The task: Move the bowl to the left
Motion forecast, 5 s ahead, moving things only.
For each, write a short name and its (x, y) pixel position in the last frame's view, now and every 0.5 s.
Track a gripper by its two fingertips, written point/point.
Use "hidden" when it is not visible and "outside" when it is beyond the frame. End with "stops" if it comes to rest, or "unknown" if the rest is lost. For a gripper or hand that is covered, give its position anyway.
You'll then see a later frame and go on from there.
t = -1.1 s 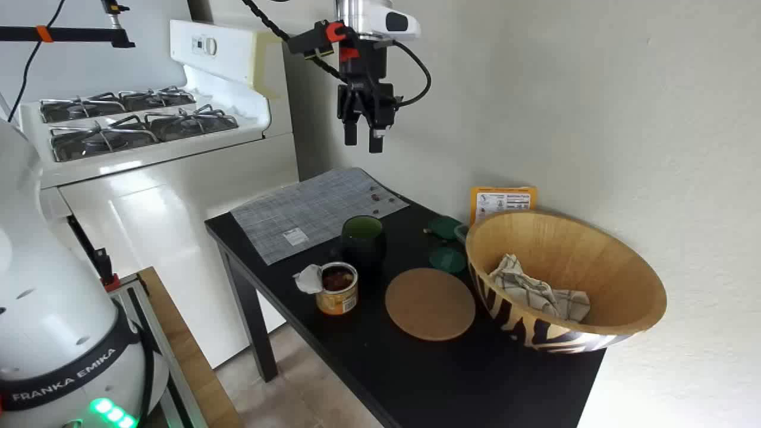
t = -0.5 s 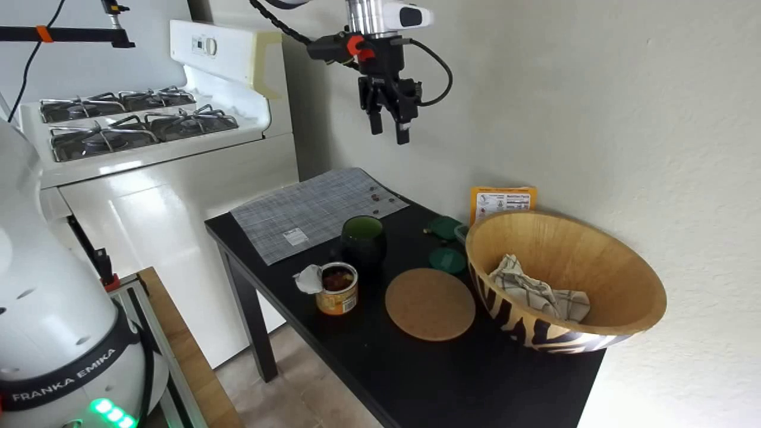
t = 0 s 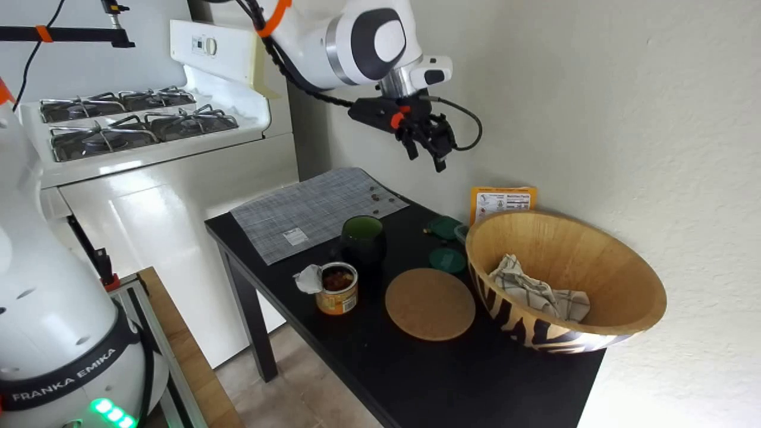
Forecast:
small clear plastic bowl: (466, 235) (466, 235) (466, 235) (466, 235) (466, 235) (466, 235) (466, 235) (466, 235) (466, 235) (459, 229) (439, 213)
gripper: (441, 169)/(415, 158) (442, 215)/(418, 204) (444, 208)/(419, 198) (445, 214)/(418, 208) (454, 232)/(427, 227) (461, 226)/(435, 222) (470, 228)/(445, 224) (469, 233)/(447, 225) (467, 231)/(457, 227) (462, 223)/(460, 222) (442, 212)/(441, 211)

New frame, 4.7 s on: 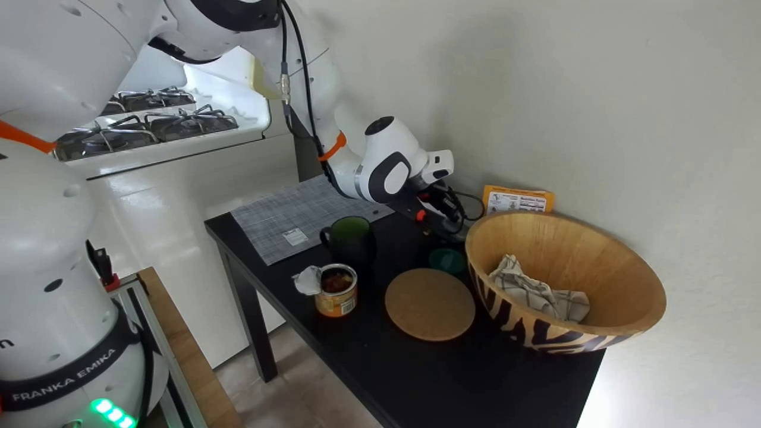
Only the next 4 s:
small clear plastic bowl: (453, 224) (428, 204) (402, 184) (371, 164) (327, 168) (316, 179) (325, 187) (323, 200) (320, 207)
gripper: (455, 219)/(453, 218) (438, 207)/(436, 207) (427, 190)/(425, 189) (362, 159)/(360, 158) (303, 166)/(301, 166) (305, 169)/(303, 169) (308, 187)/(305, 186) (314, 200)/(312, 199) (313, 202)/(302, 201)

